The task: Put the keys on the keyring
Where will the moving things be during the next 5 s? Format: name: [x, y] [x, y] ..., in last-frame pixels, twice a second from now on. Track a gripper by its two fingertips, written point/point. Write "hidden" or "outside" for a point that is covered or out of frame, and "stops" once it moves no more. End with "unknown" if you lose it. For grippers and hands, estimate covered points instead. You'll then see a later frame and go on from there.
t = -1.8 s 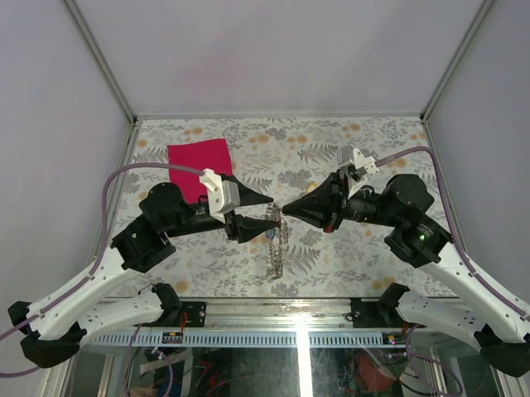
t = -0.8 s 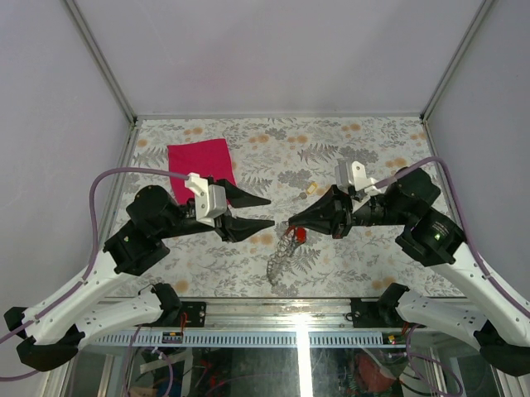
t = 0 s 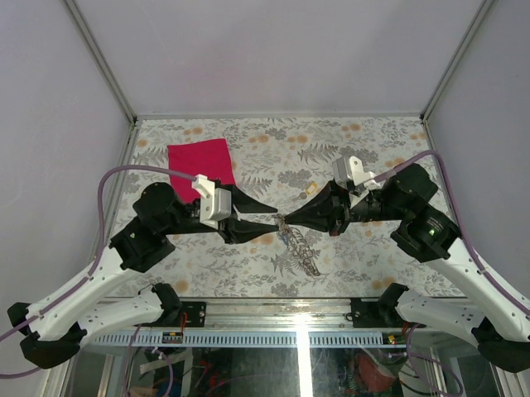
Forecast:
large metal keyring with small rings: [298, 245] [282, 251] [282, 251] [292, 235] [288, 234] [286, 236] [287, 234] [294, 227] [291, 230] [285, 235] [280, 237]
key with red tag: [287, 231] [287, 231] [291, 230] [291, 227] hidden hidden [289, 223] [291, 218] [289, 218] hidden hidden
key with blue tag: [284, 237] [282, 234] [284, 235] [284, 229] [284, 227] [285, 227] hidden hidden hidden hidden [262, 242]
robot's left gripper: [280, 214]/[281, 228] [284, 221]/[284, 221] [283, 218]/[283, 222] [278, 213]/[278, 222] [284, 211]/[285, 220] [287, 211]/[287, 218] [289, 215]/[289, 217] [292, 211]/[292, 211] [291, 209]/[291, 209] [287, 215]/[287, 215] [278, 228]/[278, 228]
robot's right gripper: [285, 218]/[285, 218] [284, 219]/[284, 219] [284, 218]/[284, 218] [289, 214]/[289, 214] [288, 213]/[288, 213] [288, 212]/[288, 212] [287, 211]/[287, 211] [290, 208]/[292, 199] [305, 199]/[313, 188] [305, 219]/[314, 211] [305, 227]/[314, 219]

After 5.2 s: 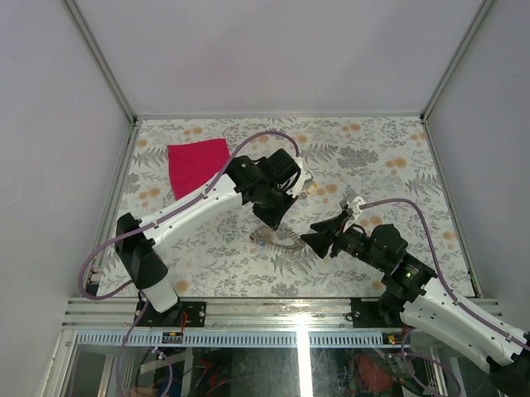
large metal keyring with small rings: [277, 238] [289, 253] [289, 275] [291, 270] [292, 265] [289, 270] [285, 255] [287, 247] [296, 240] [305, 232] [304, 235]
key with red tag: hidden [278, 241] [293, 259] hidden hidden hidden hidden hidden hidden hidden hidden
robot's left gripper: [276, 228]/[276, 228] [283, 236]/[283, 236] [289, 253]/[289, 253] [289, 255]/[289, 255] [290, 257]/[290, 257] [289, 257]/[289, 257] [289, 237]/[289, 240] [282, 213]/[285, 220] [288, 201]/[292, 213] [297, 207]/[299, 220] [305, 214]/[306, 216]
robot's right gripper: [301, 235]/[310, 226] [296, 244]/[300, 232] [298, 250]/[300, 237] [296, 255]/[296, 242] [291, 259]/[291, 251] [290, 255]/[290, 255] [290, 239]/[290, 239] [295, 221]/[295, 221] [305, 211]/[305, 211] stops

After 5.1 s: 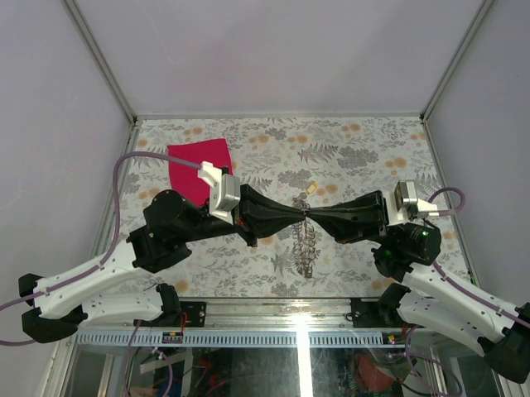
large metal keyring with small rings: [304, 236] [302, 241] [300, 246] [298, 251] [296, 250] [292, 251] [295, 239] [299, 239] [301, 240] [299, 240] [294, 240]
key with red tag: hidden hidden hidden [303, 236] [300, 235] [297, 232] [299, 222] [300, 223] [300, 225] [296, 224] [292, 222]
robot's left gripper: [306, 215]/[307, 215] [312, 221]/[312, 222] [306, 231]/[306, 231] [302, 233]/[302, 233] [300, 233]/[300, 233] [298, 229]/[298, 231] [285, 214]/[287, 231] [289, 209]/[291, 226] [289, 213]/[290, 228] [287, 216]/[288, 231] [293, 215]/[294, 225]
robot's right gripper: [308, 209]/[308, 209] [314, 213]/[315, 200] [312, 229]/[313, 214] [303, 232]/[303, 223] [301, 231]/[301, 226] [298, 227]/[298, 227] [300, 219]/[300, 219] [301, 218]/[301, 218] [304, 217]/[304, 217] [299, 215]/[299, 215] [296, 214]/[296, 214]

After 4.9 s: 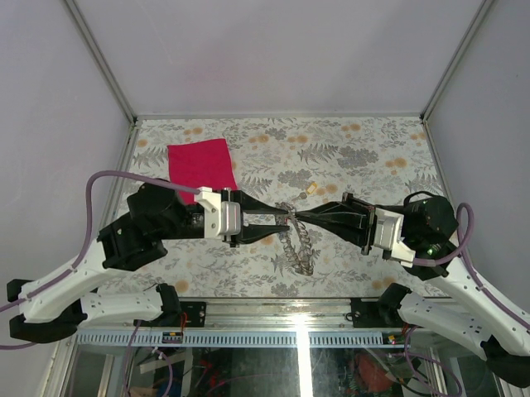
large metal keyring with small rings: [295, 239] [292, 243] [293, 241] [295, 226] [293, 217] [290, 218] [291, 210] [286, 203] [280, 199] [273, 196] [270, 192]
key with blue tag: [286, 231] hidden hidden hidden [280, 206] hidden hidden hidden hidden hidden hidden
robot's left gripper: [291, 216]/[292, 227] [297, 217]/[297, 222] [296, 219]/[296, 219] [294, 205]/[294, 205] [287, 190]/[287, 190] [289, 202]/[289, 202] [287, 194]/[287, 195] [269, 176]/[269, 176] stops
robot's right gripper: [296, 214]/[296, 214] [296, 217]/[296, 217] [297, 220]/[297, 216] [310, 211]/[313, 198] [320, 174]/[331, 163] [323, 174]/[334, 168] [327, 171]/[337, 171] [314, 170]/[323, 171] [299, 186]/[310, 185] [303, 196]/[313, 197] [305, 194]/[310, 195]

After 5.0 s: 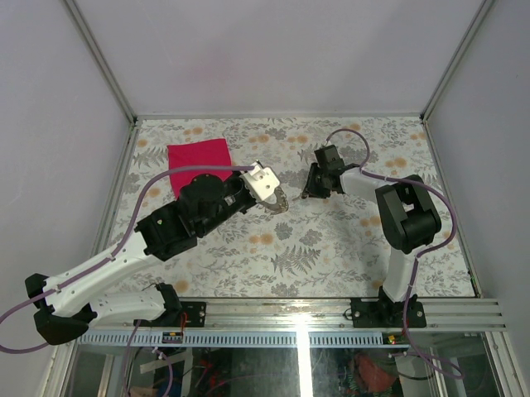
large metal keyring with small rings: [270, 192] [272, 194] [274, 196] [278, 197] [292, 197] [297, 201] stops
key with yellow tag: [306, 194] [309, 188] [313, 181] [315, 176] [310, 179] [306, 182] stops
robot's left gripper: [265, 176]/[265, 176] [266, 177]/[266, 177] [267, 178]/[267, 178] [273, 178]/[273, 178] [287, 173]/[287, 173] [297, 180]/[297, 180] stops
robot's right gripper: [305, 194]/[310, 195] [309, 195]/[309, 195] [317, 183]/[317, 183] [319, 171]/[319, 171] [313, 174]/[313, 174] [307, 177]/[307, 177] stops

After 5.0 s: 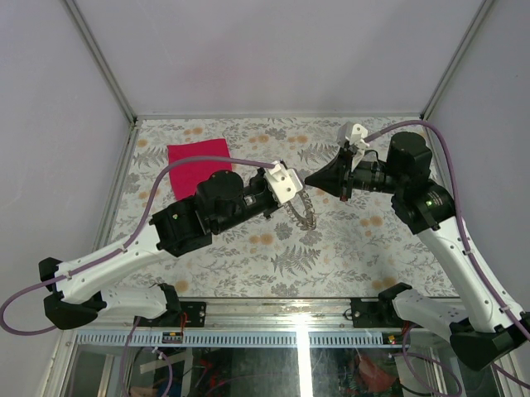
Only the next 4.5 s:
large metal keyring with small rings: [300, 203] [300, 207] [301, 208] [289, 206] [278, 206] [278, 206] [278, 205] [285, 207] [293, 210] [299, 213]
key with yellow tag: [303, 185] [301, 186] [297, 194] [289, 191] [280, 189] [280, 189] [279, 190] [287, 194] [296, 198] [304, 202]
robot's left gripper: [298, 182]/[298, 183] [298, 184]/[298, 184] [298, 187]/[298, 187] [280, 172]/[280, 172] [274, 173]/[274, 173] [275, 176]/[275, 177] [275, 177]/[275, 177] [275, 178]/[275, 179] [269, 170]/[270, 179] [268, 176]/[270, 185]
robot's right gripper: [305, 180]/[305, 180] [303, 182]/[303, 182] [305, 188]/[307, 180] [316, 185]/[321, 171] [303, 178]/[305, 166] [290, 177]/[290, 165] [281, 183]/[280, 174] [276, 180]/[276, 180] [284, 176]/[284, 176] [303, 193]/[303, 193]

